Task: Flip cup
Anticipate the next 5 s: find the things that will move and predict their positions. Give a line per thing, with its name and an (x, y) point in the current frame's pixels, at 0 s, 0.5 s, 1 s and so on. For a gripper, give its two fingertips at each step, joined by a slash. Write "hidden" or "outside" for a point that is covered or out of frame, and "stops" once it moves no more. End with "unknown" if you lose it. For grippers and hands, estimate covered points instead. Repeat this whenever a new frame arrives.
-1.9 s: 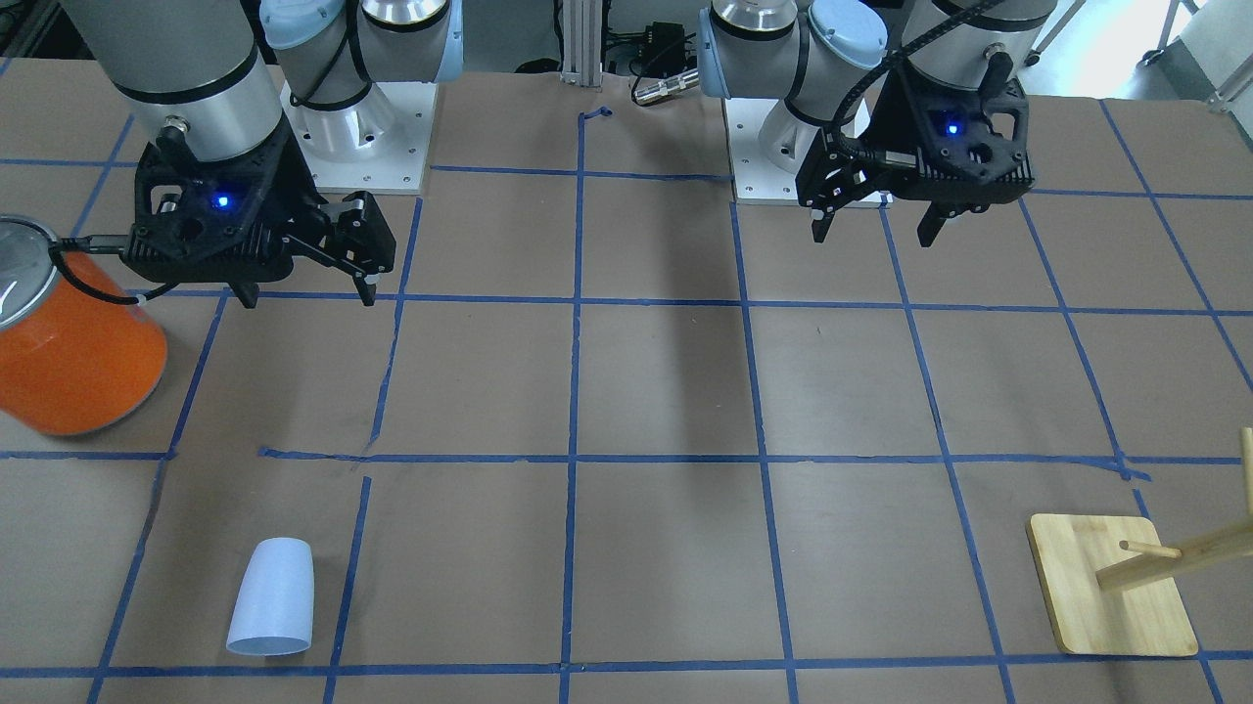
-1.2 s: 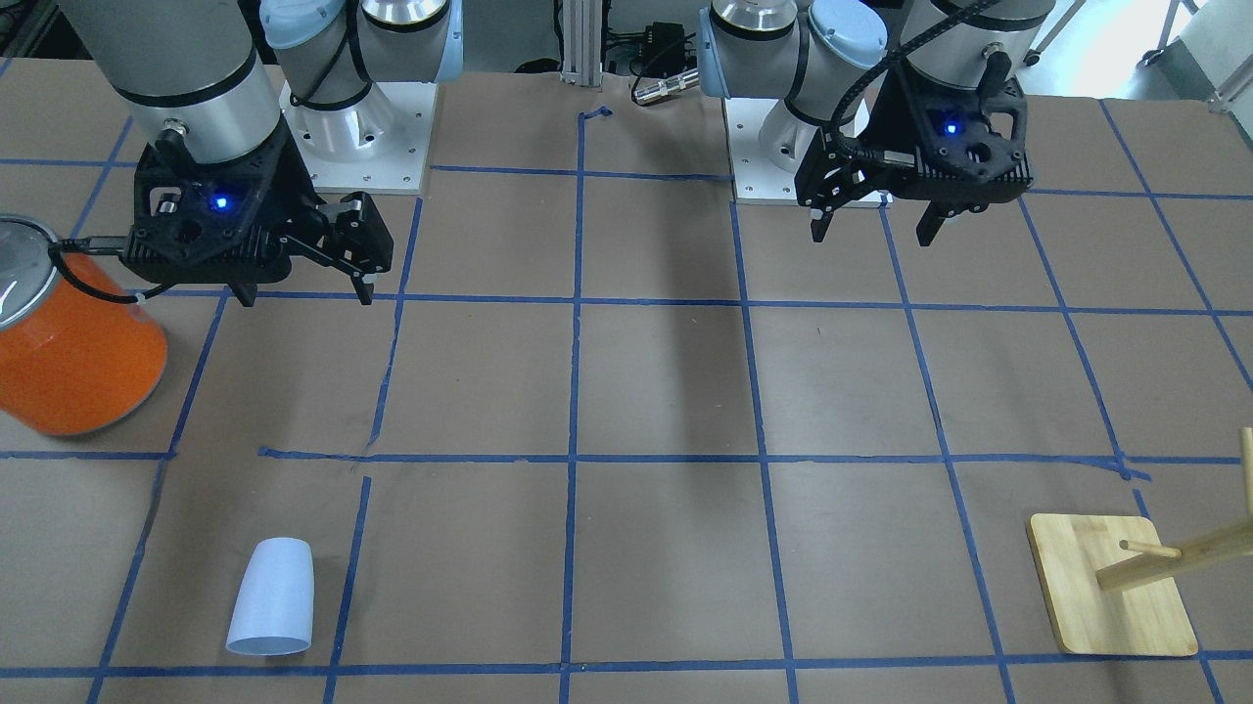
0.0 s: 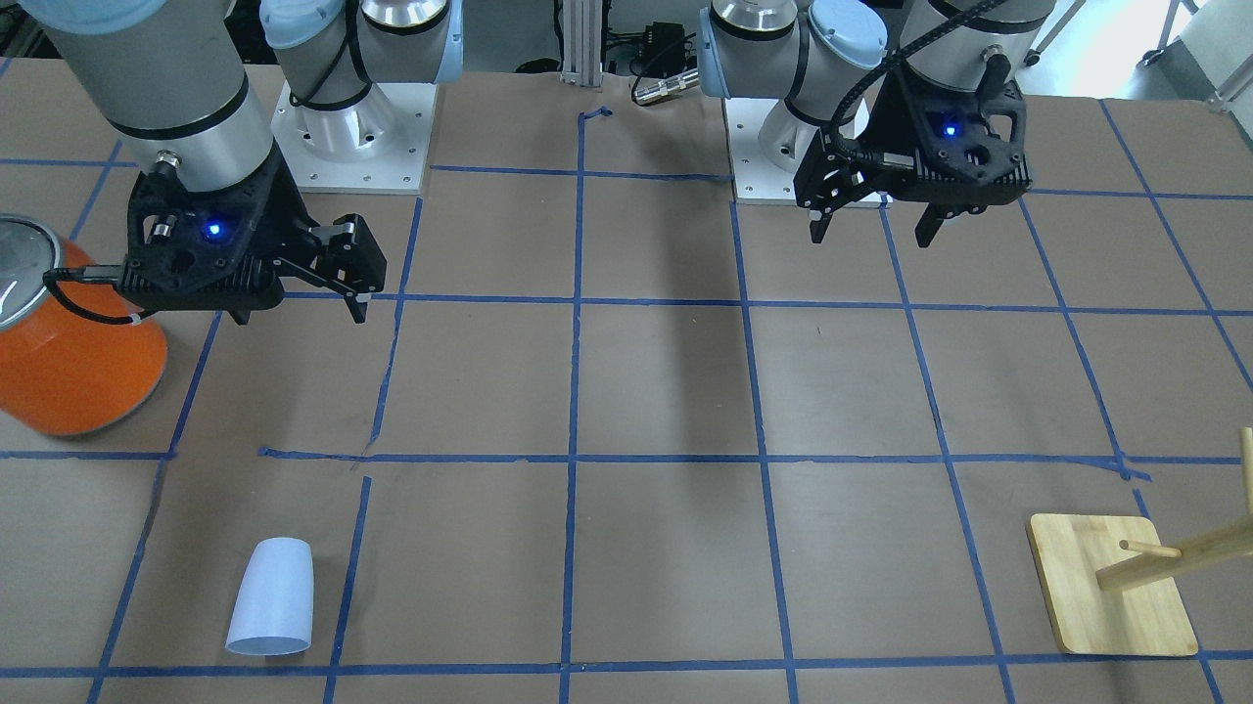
pale blue cup: (272, 596) (272, 596) (273, 596) (274, 596) (276, 596) (278, 596) (288, 596) (343, 593) (545, 532) (625, 489) (640, 486)
robot's right gripper: (357, 316)/(251, 317) (346, 324)/(238, 326) (285, 444)/(177, 443) (285, 577)/(193, 576) (321, 596)/(238, 599) (330, 590)/(254, 595) (328, 585)/(259, 599) (462, 532)/(402, 575) (572, 489)/(551, 550) (637, 463)/(636, 520) (637, 455)/(636, 514)

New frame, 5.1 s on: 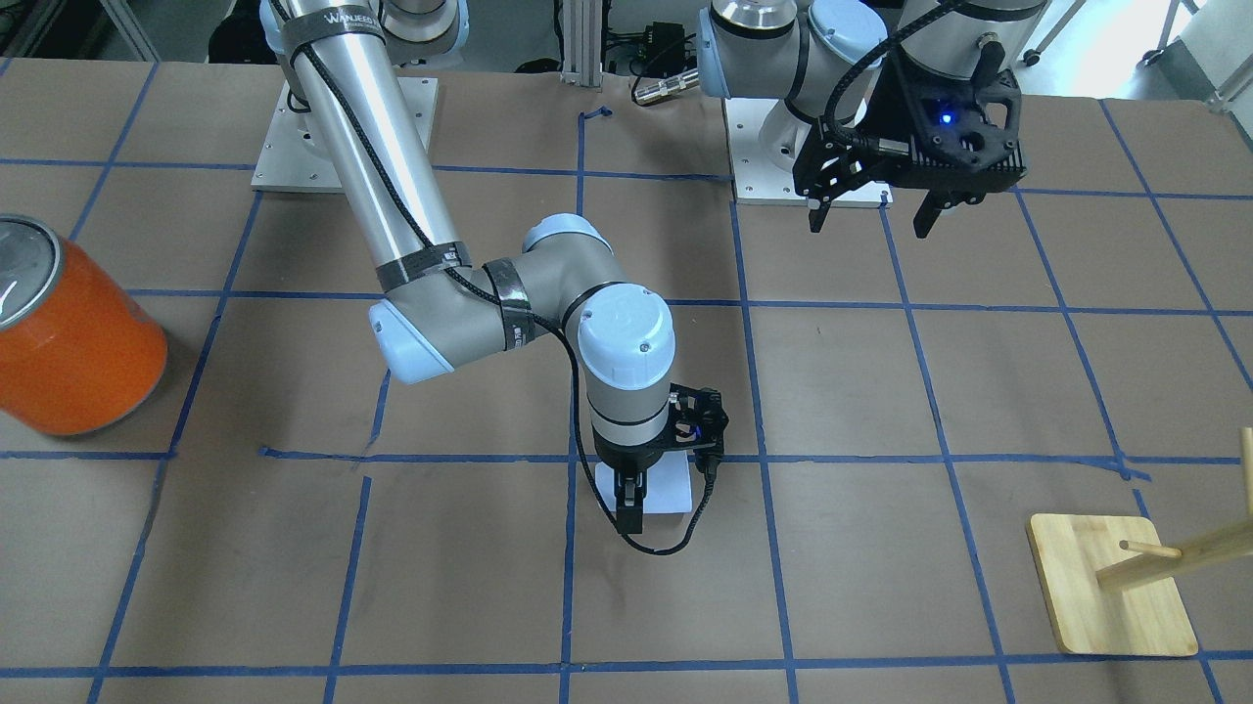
pale blue cup: (644, 485) (646, 490) (646, 491) (646, 491) (646, 491) (646, 491) (636, 491) (622, 491) (672, 503) (740, 519) (806, 536)
robot's left gripper: (911, 234)/(816, 230) (910, 231)/(815, 227) (907, 260)/(816, 251) (845, 415)/(770, 405) (769, 515)/(710, 515) (706, 506)/(654, 513) (672, 497)/(629, 510) (639, 497)/(615, 504) (640, 507)/(636, 508) (699, 521)/(696, 522) (812, 539)/(808, 539)
robot's right gripper: (634, 452)/(632, 516) (593, 421)/(581, 493) (491, 359)/(440, 432) (439, 307)/(352, 358) (435, 272)/(339, 305) (422, 257)/(324, 284) (417, 255)/(317, 280) (411, 255)/(311, 279) (395, 256)/(292, 274) (382, 259)/(277, 273) (382, 258)/(278, 272)

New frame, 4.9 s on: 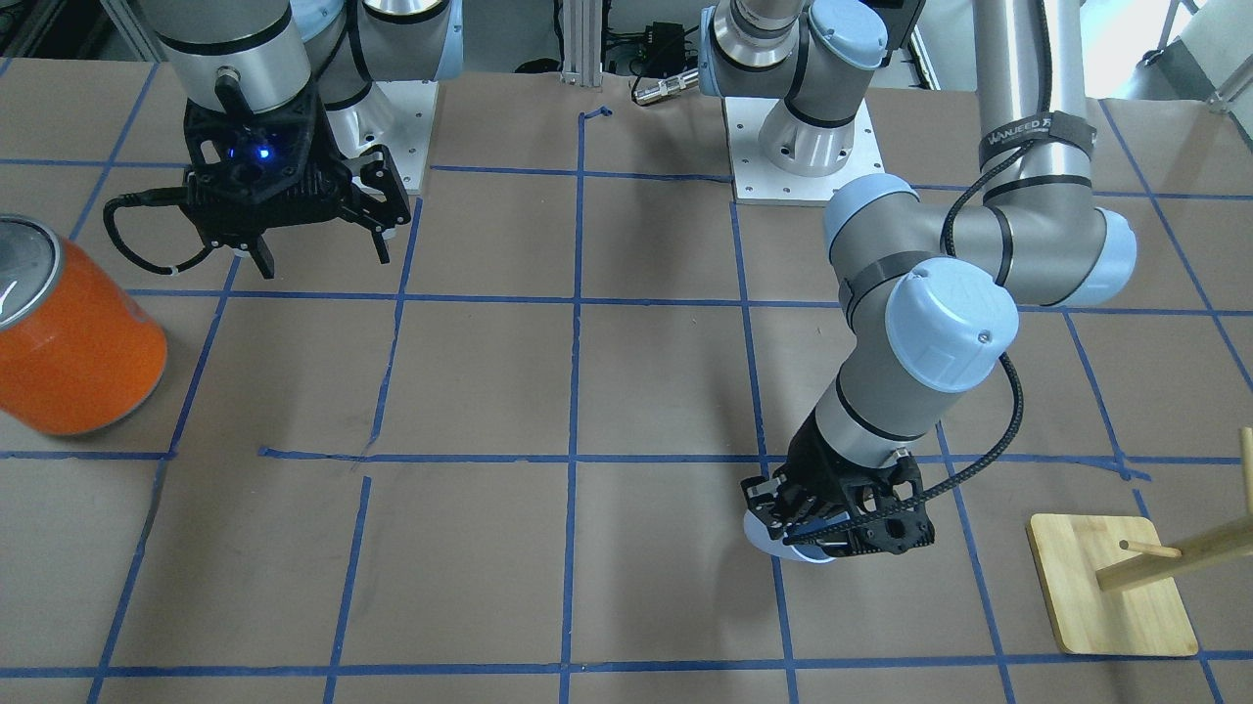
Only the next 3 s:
pale blue cup: (789, 530) (849, 550) (908, 571) (931, 579) (919, 576) (906, 572) (906, 573)
robot's left gripper: (779, 532)/(775, 533) (882, 555)/(877, 555) (898, 573)/(894, 573) (904, 590)/(899, 590) (895, 581)/(890, 581) (917, 577)/(872, 580) (953, 475)/(862, 478)

